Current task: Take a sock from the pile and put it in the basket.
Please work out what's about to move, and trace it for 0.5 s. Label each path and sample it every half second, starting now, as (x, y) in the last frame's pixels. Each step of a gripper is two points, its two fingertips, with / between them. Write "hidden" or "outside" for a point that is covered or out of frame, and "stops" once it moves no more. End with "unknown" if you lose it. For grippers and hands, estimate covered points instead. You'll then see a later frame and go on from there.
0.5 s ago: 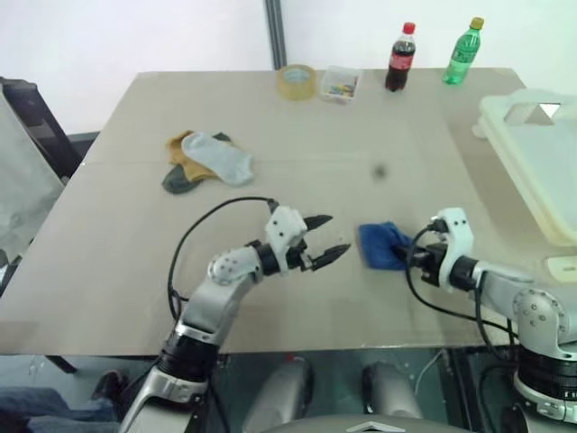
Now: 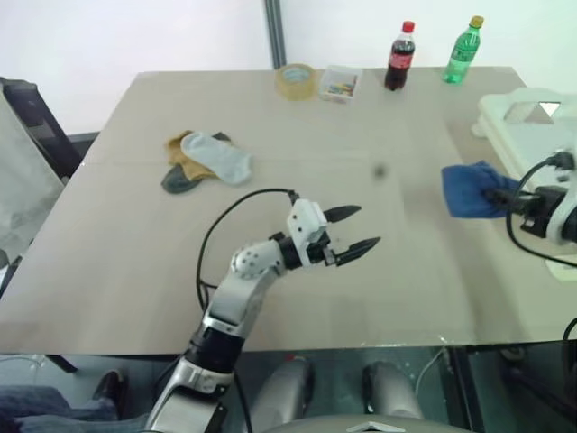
blue sock: (478, 190) (564, 143)
left gripper: (362, 207)/(380, 238) (374, 184)/(396, 213)

